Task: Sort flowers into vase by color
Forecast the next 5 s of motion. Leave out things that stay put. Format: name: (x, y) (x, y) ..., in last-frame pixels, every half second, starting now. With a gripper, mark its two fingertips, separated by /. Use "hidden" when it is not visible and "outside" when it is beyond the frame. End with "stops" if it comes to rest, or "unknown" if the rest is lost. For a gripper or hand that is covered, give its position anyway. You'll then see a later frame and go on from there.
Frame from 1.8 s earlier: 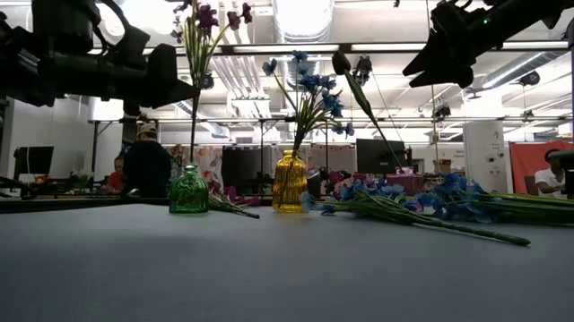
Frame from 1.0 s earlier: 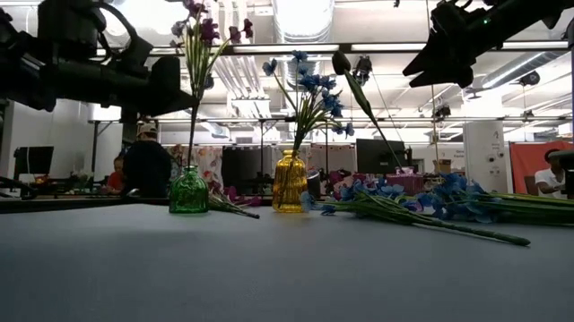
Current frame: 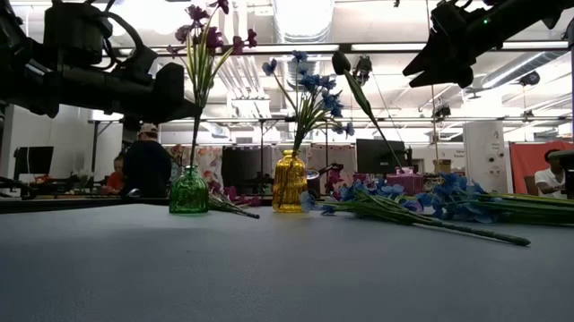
purple flower bunch: (205, 77) (207, 85) (209, 92) (218, 100) (226, 103) stops
robot's left gripper: (201, 112)/(201, 112) (199, 113)/(201, 113) (196, 117)/(200, 116) (194, 128)/(201, 125) (194, 122)/(202, 118) (193, 90)/(198, 83) (198, 71)/(201, 69) (189, 59)/(190, 57) (190, 58)/(190, 57) (191, 57)/(191, 55) (184, 69)/(183, 70)
robot's right gripper: (404, 75)/(410, 85) (404, 75)/(410, 85) (404, 75)/(410, 85) (404, 75)/(410, 85) (409, 78)/(414, 88) (409, 56)/(411, 74) (424, 35)/(420, 62) (430, 62)/(430, 91) (434, 109)/(441, 134) (383, 110)/(390, 133) (330, 115)/(343, 135)

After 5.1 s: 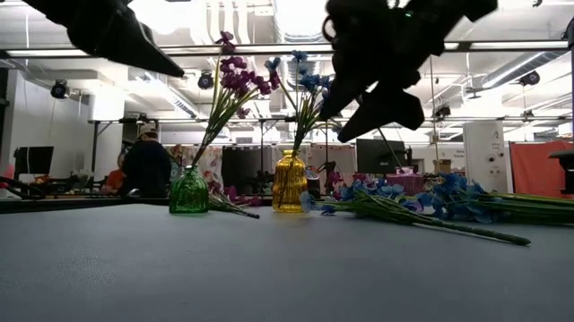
blue flower bunch: (395, 210) (395, 210) (395, 210) (395, 210) (395, 210) (390, 196) (366, 129) (272, 38) (273, 17) (287, 33) (292, 44)
robot's left gripper: (181, 75)/(179, 75) (176, 83)/(172, 85) (175, 85)/(171, 86) (175, 85)/(172, 86) (175, 84)/(172, 86) (175, 84)/(172, 85) (175, 84)/(172, 85) (176, 83)/(174, 83) stops
robot's right gripper: (325, 117)/(340, 136) (345, 153)/(369, 163) (370, 172)/(400, 177) (376, 209)/(404, 207) (385, 219)/(398, 217) (384, 203)/(385, 203) (353, 130)/(353, 130) (261, 35)/(261, 35) (269, 12)/(269, 13) (288, 34)/(288, 35) (294, 45)/(294, 45)

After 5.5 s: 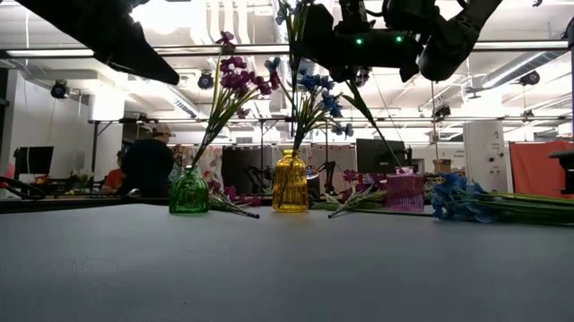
blue flower bunch: (295, 51) (294, 58) (293, 64) (292, 68) (291, 73) (291, 75) (287, 87) (284, 107) stops
robot's right gripper: (294, 48)/(294, 48) (294, 49)/(295, 49) (296, 54)/(296, 54) (290, 63)/(290, 63) (289, 66)/(289, 66) (288, 68)/(290, 69) (286, 73)/(290, 75) (284, 78)/(291, 82) (281, 78)/(292, 84) (287, 77)/(298, 84) (301, 71)/(311, 80)

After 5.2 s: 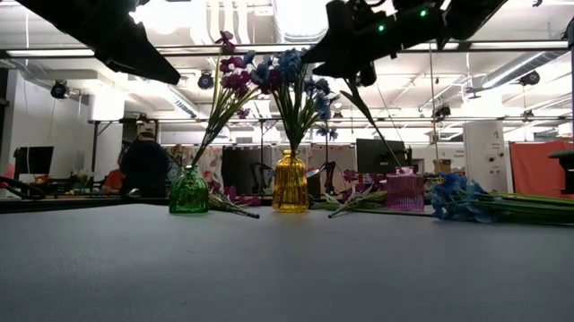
robot's right gripper: (304, 61)/(313, 71) (310, 36)/(316, 51) (376, 74)/(385, 87) (460, 151)/(475, 151) (482, 189)/(500, 186) (478, 206)/(496, 204) (475, 195)/(493, 191) (502, 200)/(519, 196) (497, 215)/(507, 214) (498, 211)/(498, 211) (444, 148)/(444, 148)

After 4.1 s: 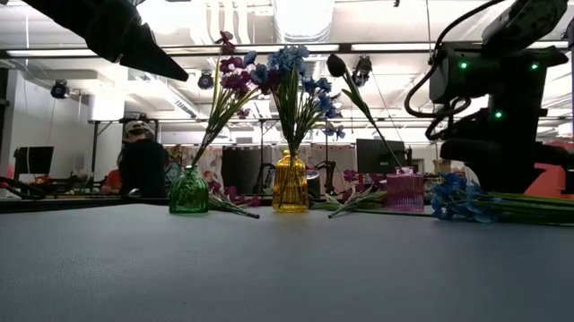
dark tulip: hidden hidden (469, 142) (412, 79) (396, 66) (395, 73) (395, 81) (396, 89) (401, 98) (404, 105) (399, 113)
robot's right gripper: (497, 214)/(504, 214) (496, 207)/(496, 207) (431, 131)/(431, 131) (386, 46)/(386, 46) (386, 34)/(386, 34) (386, 45)/(386, 45) (390, 55)/(390, 55) (390, 60)/(390, 60) (394, 73)/(394, 73) (395, 77)/(395, 77) (393, 81)/(398, 82)

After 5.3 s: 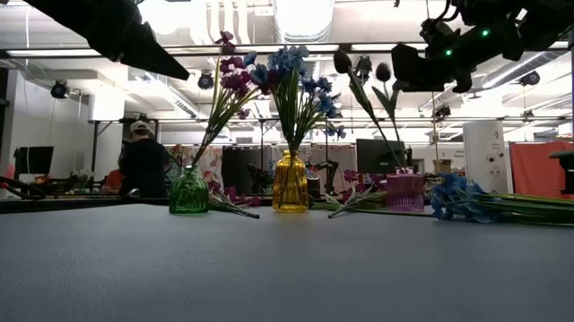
dark tulip: (393, 120) (362, 134) stops
robot's right gripper: (394, 89)/(402, 90) (392, 88)/(404, 90) (389, 77)/(399, 84) (388, 87)/(395, 98) (386, 107)/(394, 112) (362, 117)/(366, 124) (355, 134)/(357, 140) (365, 124)/(366, 132) (363, 132)/(364, 140) (358, 134)/(358, 140) (358, 136)/(358, 137)

